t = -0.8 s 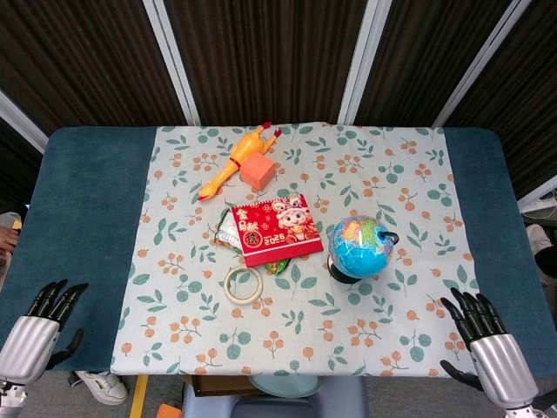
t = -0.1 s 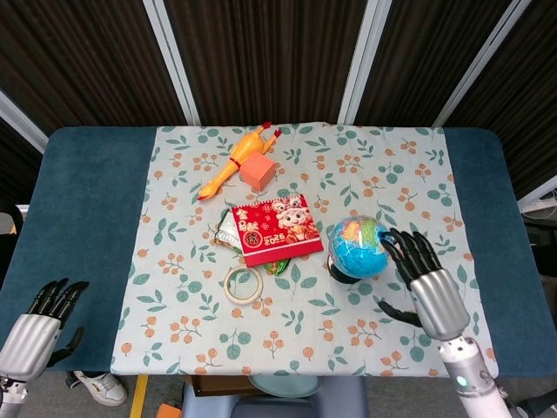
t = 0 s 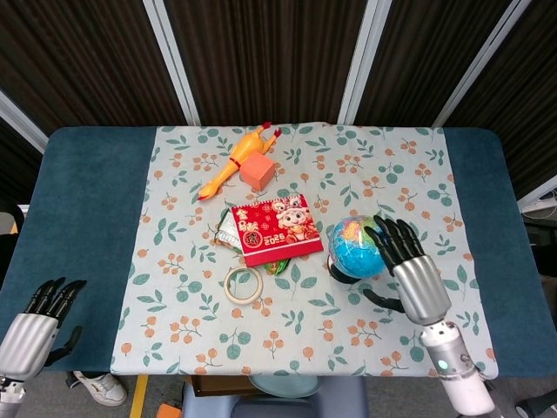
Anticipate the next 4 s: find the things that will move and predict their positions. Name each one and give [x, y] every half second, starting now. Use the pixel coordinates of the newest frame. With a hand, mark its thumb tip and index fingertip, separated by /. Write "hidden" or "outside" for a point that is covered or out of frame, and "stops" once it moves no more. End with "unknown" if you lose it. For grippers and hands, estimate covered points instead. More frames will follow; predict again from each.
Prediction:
right robot hand: [364, 291]/[365, 227] [339, 269]/[337, 206] [358, 266]/[356, 203] [377, 259]/[376, 198] [394, 253]/[396, 193] [379, 264]/[379, 202] [367, 271]/[366, 207] [382, 263]/[383, 201] [400, 259]/[402, 199]

